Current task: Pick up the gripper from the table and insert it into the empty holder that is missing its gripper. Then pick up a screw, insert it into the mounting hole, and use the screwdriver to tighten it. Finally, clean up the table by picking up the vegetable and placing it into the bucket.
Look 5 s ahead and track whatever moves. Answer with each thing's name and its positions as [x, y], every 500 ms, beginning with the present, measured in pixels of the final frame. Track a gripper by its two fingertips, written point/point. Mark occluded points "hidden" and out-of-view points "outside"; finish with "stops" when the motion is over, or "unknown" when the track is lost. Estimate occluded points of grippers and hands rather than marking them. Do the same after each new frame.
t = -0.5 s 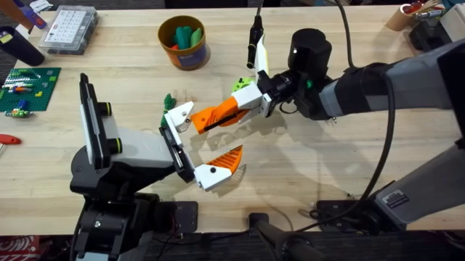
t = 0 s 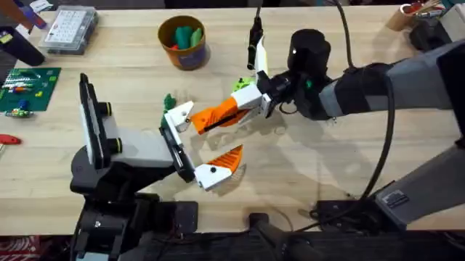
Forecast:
orange gripper finger: [213, 117] [210, 115] [207, 113] [201, 111] [201, 123] [200, 118] [198, 114] [196, 112] [197, 112] [200, 116] [201, 117]
left gripper: [193, 102]/[242, 144] [193, 102]/[242, 144] [193, 102]/[241, 143] [187, 100]/[238, 136] [195, 103]/[243, 146] [220, 112]/[242, 145] [218, 109]/[241, 142] [216, 107]/[240, 139] [216, 107]/[240, 139] [220, 111]/[242, 145] [222, 112]/[243, 147]
right gripper: [211, 117]/[217, 125] [208, 114]/[213, 122] [205, 111]/[210, 120] [199, 109]/[206, 120] [201, 122]/[207, 130] [197, 117]/[204, 125] [191, 111]/[199, 120] [188, 109]/[196, 120] [187, 109]/[197, 120] [199, 94]/[208, 111] [220, 75]/[225, 96]

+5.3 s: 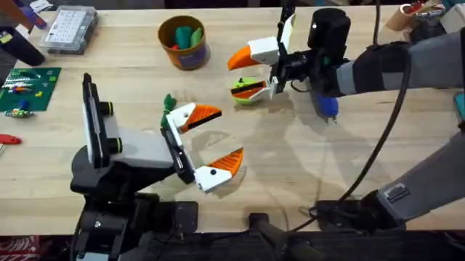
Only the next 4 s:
right gripper: [229, 70]/[230, 91] [209, 98]/[217, 115] [204, 106]/[214, 114] [203, 107]/[213, 114] [201, 107]/[210, 114] [200, 107]/[210, 114] [199, 107]/[209, 114] [197, 107]/[209, 115] [195, 107]/[209, 117]

